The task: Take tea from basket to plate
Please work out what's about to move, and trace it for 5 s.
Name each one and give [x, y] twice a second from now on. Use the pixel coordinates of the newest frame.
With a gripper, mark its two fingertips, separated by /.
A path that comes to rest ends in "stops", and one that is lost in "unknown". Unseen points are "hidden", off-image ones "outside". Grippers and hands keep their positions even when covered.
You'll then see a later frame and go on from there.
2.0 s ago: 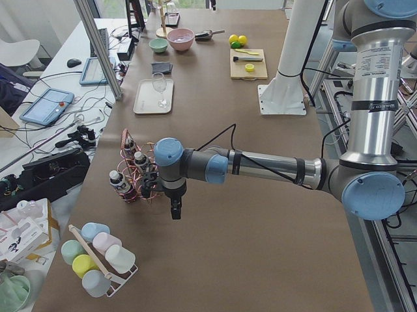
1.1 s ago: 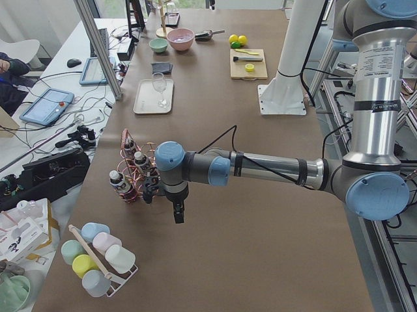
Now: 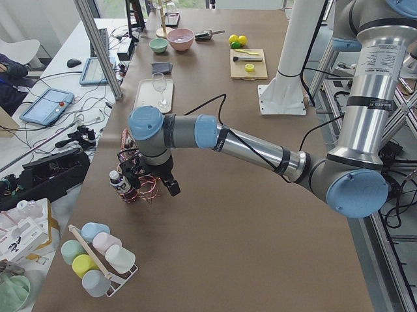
robot's left gripper: [173, 194]/[161, 175] [164, 178]/[145, 163] [150, 171]/[129, 159] [146, 165]/[123, 157] [145, 158]/[122, 151] [138, 151]/[115, 145] [125, 145]/[103, 140] [128, 141]/[106, 138] [133, 146]/[111, 144] [134, 147]/[112, 145] [136, 148]/[114, 146]
robot's right gripper: [214, 8]/[211, 3] [213, 8]/[211, 3] [212, 7]/[210, 2] [211, 7]/[209, 1] [209, 7]/[207, 2] [206, 11]/[205, 6] [204, 14]/[203, 9] [203, 17]/[202, 12] [202, 20]/[202, 14] stops

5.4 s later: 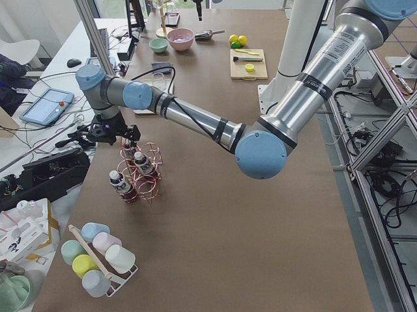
copper wire basket: [141, 172] [141, 172] [141, 171] [141, 171] [142, 168] [146, 160] [155, 148] [164, 135] [175, 125] [185, 117] [189, 109]
tea bottle: [132, 152] [132, 152] [132, 152] [132, 151] [132, 149] [135, 141] [143, 128] [152, 116] [165, 106] [176, 99] [180, 92]
tea bottle: [123, 187] [123, 187] [123, 186] [123, 186] [123, 183] [127, 175] [137, 162] [146, 149] [158, 137] [168, 128] [175, 120]
tea bottle: [146, 167] [146, 167] [146, 167] [146, 166] [147, 164] [151, 156] [161, 144] [171, 131] [182, 121] [192, 113] [196, 105]
robot's left gripper: [135, 146]/[114, 144] [132, 143]/[114, 142] [130, 144]/[119, 143] [128, 144]/[123, 143] [128, 141]/[122, 141] [131, 130]/[125, 129] [145, 110]/[139, 109] [156, 98]/[150, 96] [165, 89]/[160, 88] [174, 76]/[168, 75] [183, 70]/[178, 69]

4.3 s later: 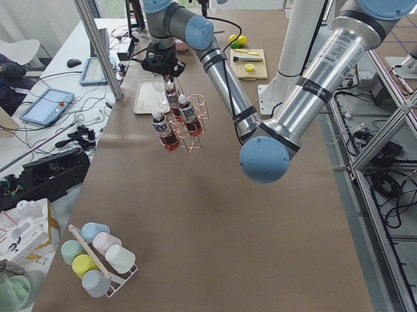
copper wire basket: [183, 120] [187, 113] [192, 105] [196, 97] [203, 92] [206, 90] [209, 89] [209, 88] [209, 87] [210, 86] [212, 85]
tea bottle: [174, 101] [178, 95] [182, 89] [186, 82] [193, 77] [197, 76] [201, 75] [201, 74] [201, 73] stops
tea bottle: [166, 131] [172, 123] [179, 115] [186, 107] [194, 102] [197, 100] [199, 97] [199, 96] [200, 94] [201, 93] [203, 93]
tea bottle: [190, 116] [194, 109] [199, 101] [203, 93] [211, 87] [214, 85] [216, 84] [216, 83] [216, 82] [218, 81] [220, 81]
robot's left gripper: [172, 81]/[166, 80] [178, 72]/[172, 71] [187, 67]/[183, 67] [194, 63]/[190, 62] [199, 58]/[194, 58] [203, 55]/[198, 55] [206, 54]/[201, 53] stops

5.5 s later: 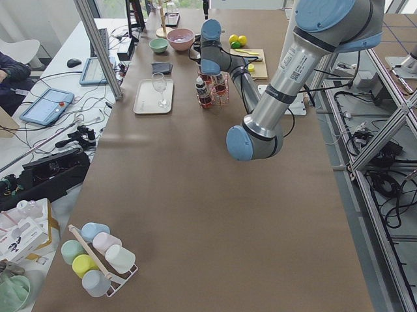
robot's right gripper: [206, 20]/[206, 15] [198, 29]/[200, 24] [189, 42]/[195, 37] [185, 57]/[192, 50] [194, 65]/[199, 56] [198, 61]/[201, 51] [203, 64]/[205, 54] stops

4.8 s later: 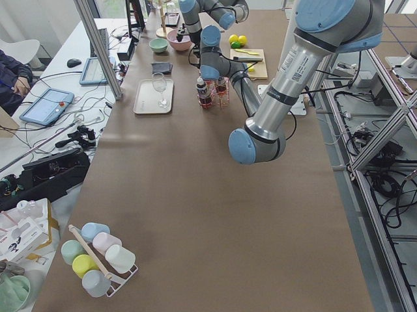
copper wire basket: [212, 85] [212, 85] [212, 85] [212, 85] [212, 85] [211, 85] [205, 83] [195, 87] [182, 109] [177, 130] [169, 140]
tea bottle: hidden hidden hidden [202, 50] [188, 46] [174, 42] [163, 51] [156, 61] [156, 66] hidden hidden
tea bottle: [204, 93] [204, 93] [204, 93] [204, 93] [203, 94] [203, 94] [196, 91] [185, 95] [170, 116] [161, 138] [151, 151]
tea bottle: [220, 81] [220, 81] [220, 81] [220, 81] [219, 81] [218, 81] [212, 78] [204, 83] [192, 105] [186, 125] [177, 136]
robot's left gripper: [207, 57]/[203, 57] [207, 57]/[203, 57] [207, 58]/[203, 57] [207, 58]/[203, 57] [206, 58]/[202, 57] [206, 55]/[201, 55] [202, 48]/[198, 48] [194, 50]/[190, 49] [183, 70]/[178, 69] [172, 93]/[167, 91] [161, 110]/[156, 108]
robot's right gripper: [203, 61]/[204, 57] [202, 62]/[203, 57] [204, 58]/[205, 55] [204, 47]/[205, 43] [194, 32]/[195, 28] [172, 26]/[173, 23] [157, 39]/[158, 36] [153, 47]/[154, 45] [154, 55]/[155, 52] [155, 61]/[156, 57] [154, 63]/[155, 59]

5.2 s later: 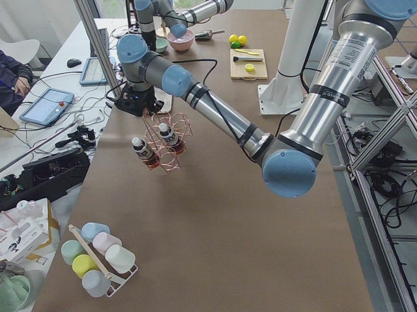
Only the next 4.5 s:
copper wire basket: [166, 142] [153, 150] [140, 158] [131, 164] [130, 167] [129, 170] [129, 173] stops
tea bottle: [146, 153] [133, 162] [120, 171] [111, 178] [111, 181] [111, 185] [110, 188] stops
tea bottle: [172, 138] [159, 146] [146, 154] [137, 161] [137, 164] [136, 167] [136, 170] stops
robot's left gripper: [152, 114]/[147, 112] [134, 118]/[129, 117] [120, 127]/[115, 125] [117, 136]/[111, 135] [114, 143]/[109, 142] [114, 147]/[109, 146] [114, 148]/[108, 147] stops
robot's right gripper: [154, 63]/[155, 60] [154, 64]/[155, 61] [152, 63]/[155, 56] [163, 49]/[164, 42] [185, 33]/[184, 26] [196, 22]/[195, 16] [203, 17]/[201, 12] [211, 13]/[208, 7] [213, 11]/[210, 5] [214, 11]/[211, 5]

